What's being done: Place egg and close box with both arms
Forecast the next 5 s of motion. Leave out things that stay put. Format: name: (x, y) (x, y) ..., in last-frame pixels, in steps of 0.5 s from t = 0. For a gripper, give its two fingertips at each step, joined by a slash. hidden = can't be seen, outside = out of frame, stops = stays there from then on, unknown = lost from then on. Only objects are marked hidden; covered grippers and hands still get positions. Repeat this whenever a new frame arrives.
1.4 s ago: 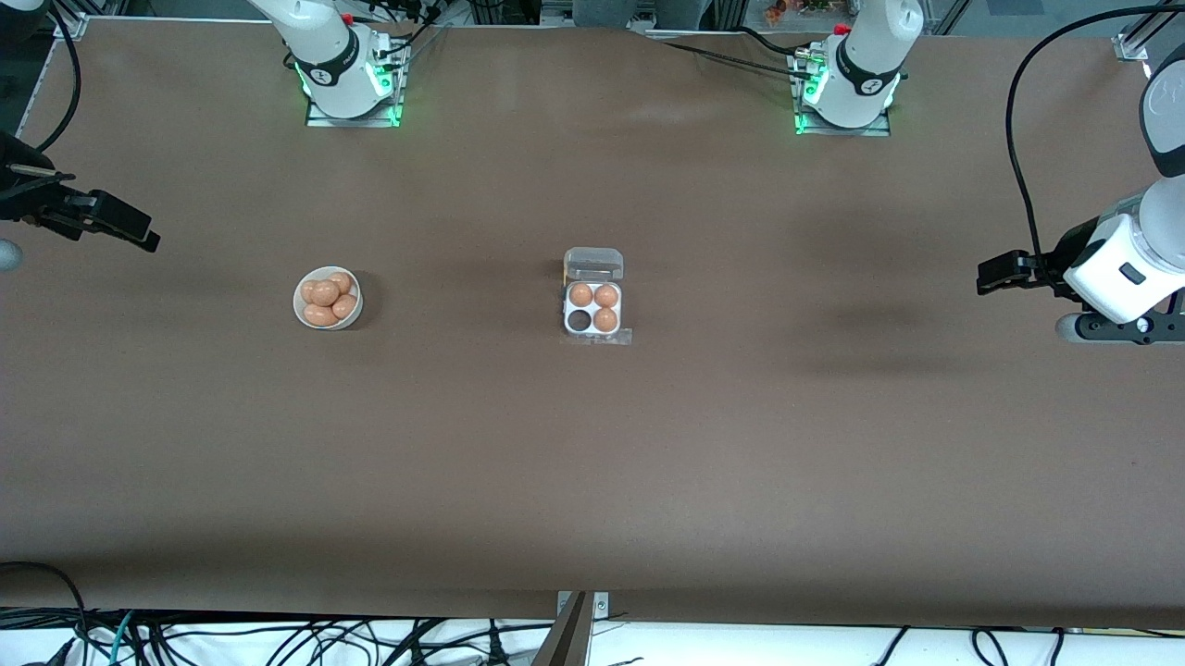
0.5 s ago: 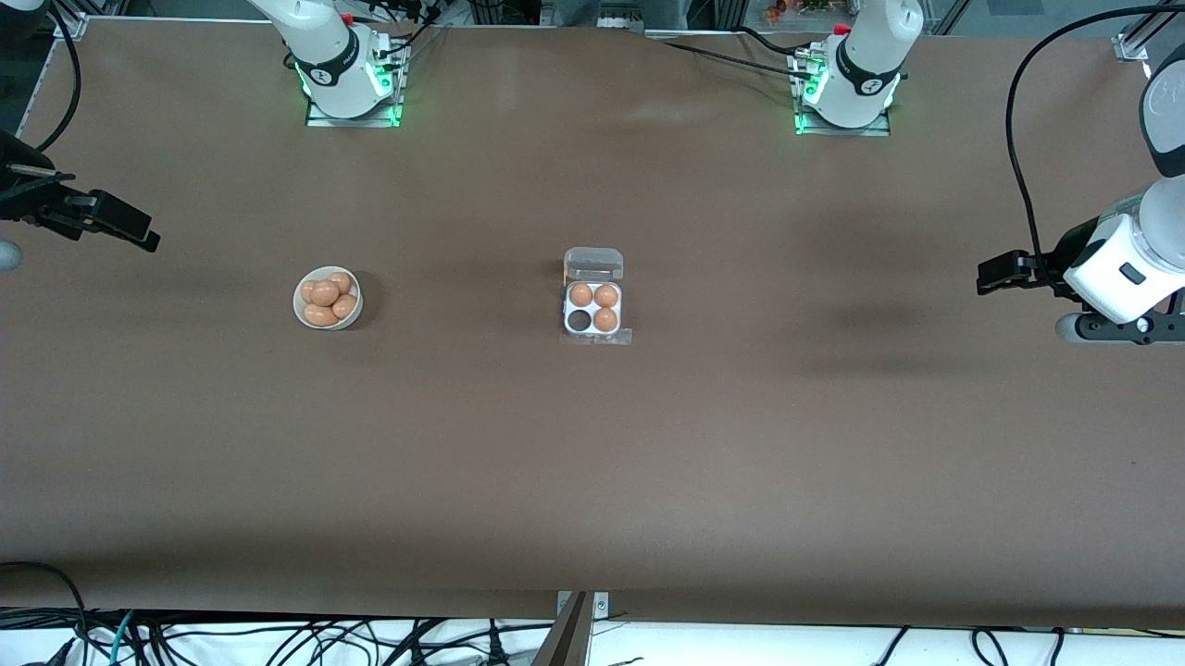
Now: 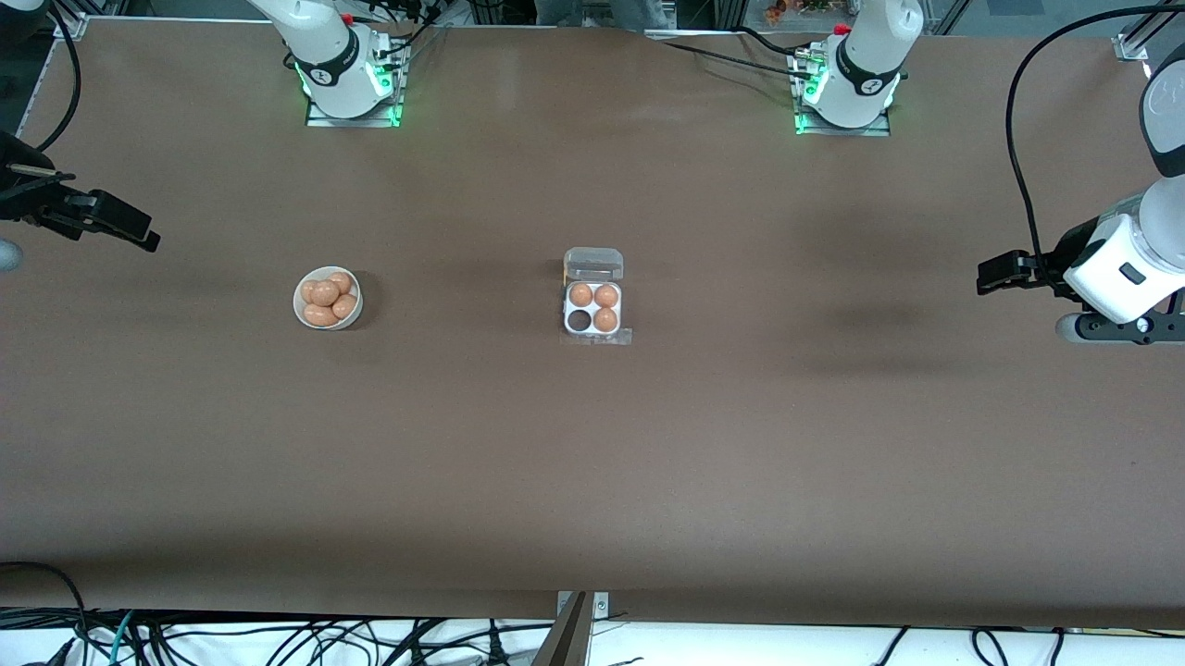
robot's right gripper: (82, 234)/(151, 244) (82, 233)/(151, 244) (82, 233)/(152, 244) (82, 233)/(152, 244) (82, 233)/(152, 244) (83, 233)/(152, 244) (83, 233)/(152, 244) (126, 249)/(193, 257) (206, 274)/(262, 289) (258, 271)/(300, 304) (283, 269)/(318, 305)

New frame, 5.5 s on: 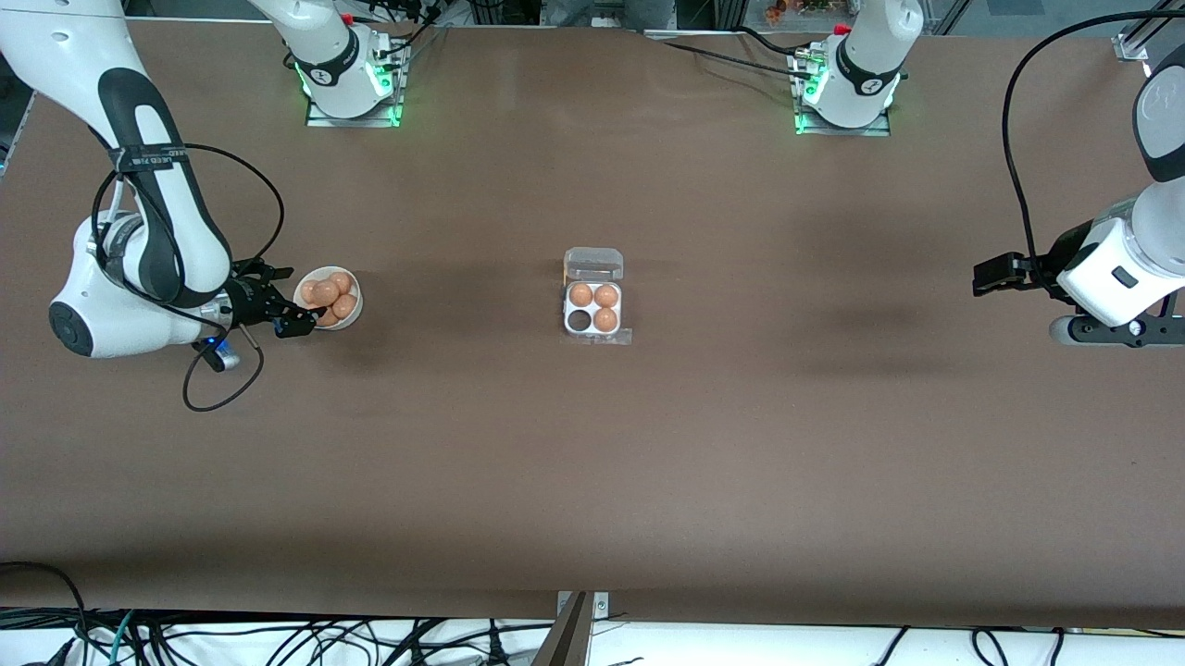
robot's right gripper: (291, 274)/(322, 310) (299, 273)/(329, 308) (303, 274)/(335, 308) (307, 274)/(339, 306) (314, 277)/(341, 304) stops

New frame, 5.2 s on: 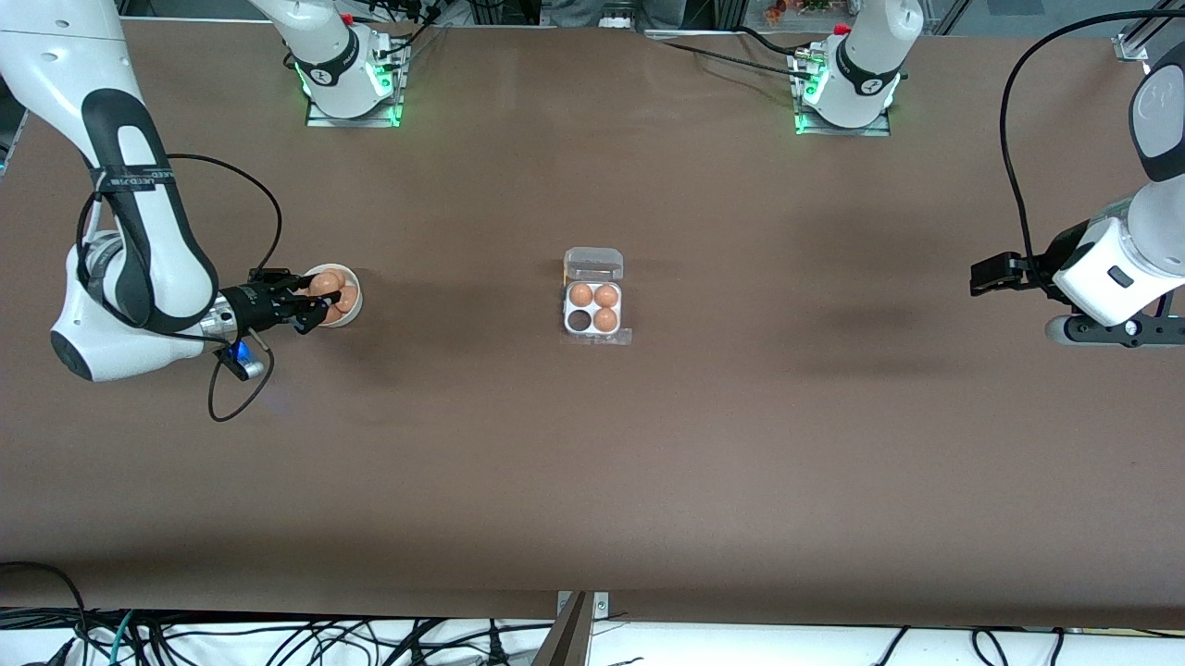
brown egg: (324, 285) (347, 284) (372, 282) (408, 286) (440, 302) (469, 323) (477, 338) (485, 349) (501, 352) (520, 345) (534, 336)
robot's right gripper: (320, 279)/(337, 294) (345, 280)/(363, 294) (368, 279)/(388, 290) (403, 285)/(424, 293) (428, 304)/(448, 307) (465, 328)/(486, 321) (468, 342)/(488, 327) (472, 361)/(490, 340) (501, 368)/(513, 342) (526, 361)/(531, 333) (550, 342)/(551, 315)

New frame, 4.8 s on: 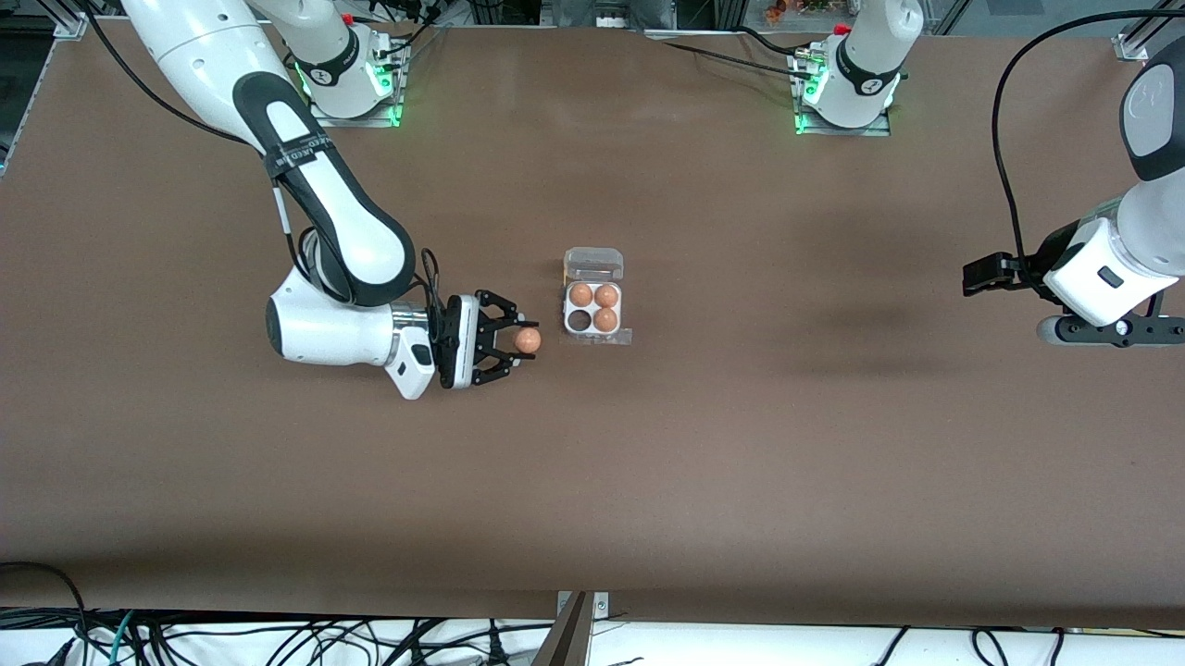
brown egg: (526, 340) (544, 330) (563, 320) (579, 315) (589, 307) (585, 311) (581, 315) stops
robot's left gripper: (968, 288)/(1038, 289) (968, 288)/(1038, 289) (968, 288)/(1038, 289) (968, 288)/(1038, 289) (968, 288)/(1038, 289) (968, 288)/(1038, 289) (967, 288)/(1037, 289) (893, 282)/(941, 286) (798, 269)/(815, 271) (702, 247)/(713, 248) (634, 239)/(642, 239)
robot's right gripper: (532, 353)/(535, 326) (563, 336)/(562, 309) (570, 333)/(568, 308) (588, 326)/(584, 301) (596, 317)/(592, 293) (597, 318)/(593, 293) (597, 344)/(590, 294) (505, 388)/(508, 333) (380, 385)/(399, 333) (288, 365)/(331, 323) (175, 313)/(239, 298)

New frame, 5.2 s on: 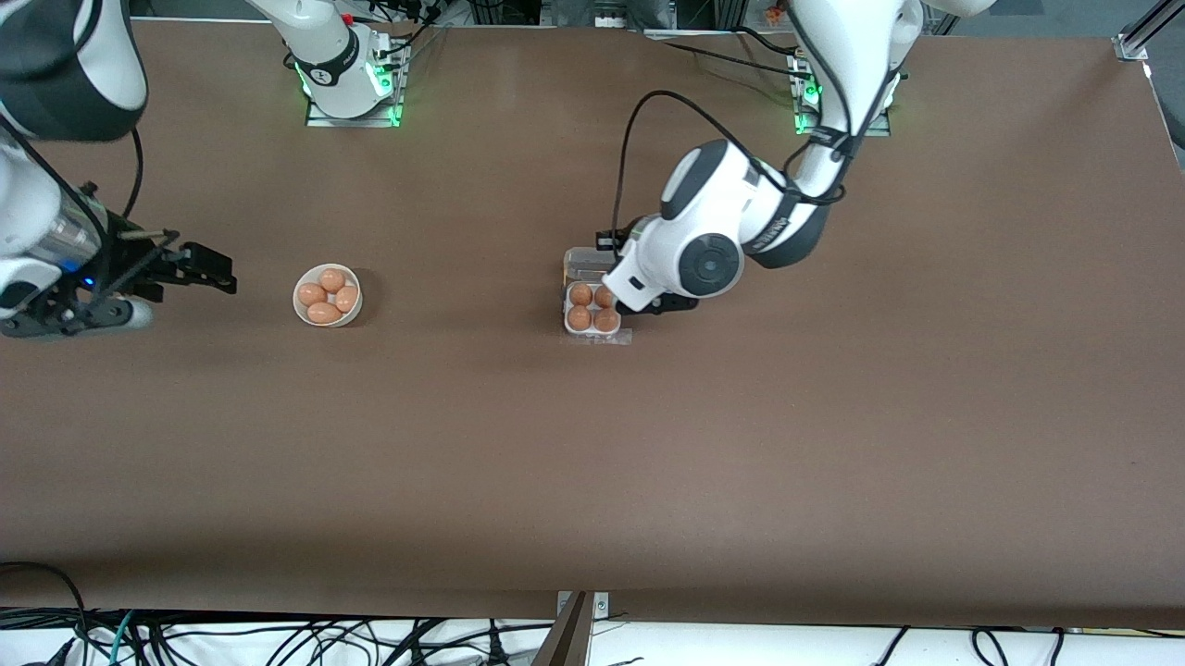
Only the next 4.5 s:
robot's left gripper: (619, 232)/(626, 232) (607, 221)/(613, 221) (605, 237)/(612, 236) (623, 293)/(640, 290) (707, 359)/(759, 342) (784, 390)/(840, 367) (876, 394)/(939, 378) (964, 345)/(1035, 336) (978, 292)/(1049, 285) (980, 305)/(1050, 299)
robot's right gripper: (161, 295)/(228, 287) (67, 254)/(145, 257) (51, 236)/(128, 241) (60, 248)/(135, 254) (75, 250)/(147, 255) (75, 256)/(146, 261) stops

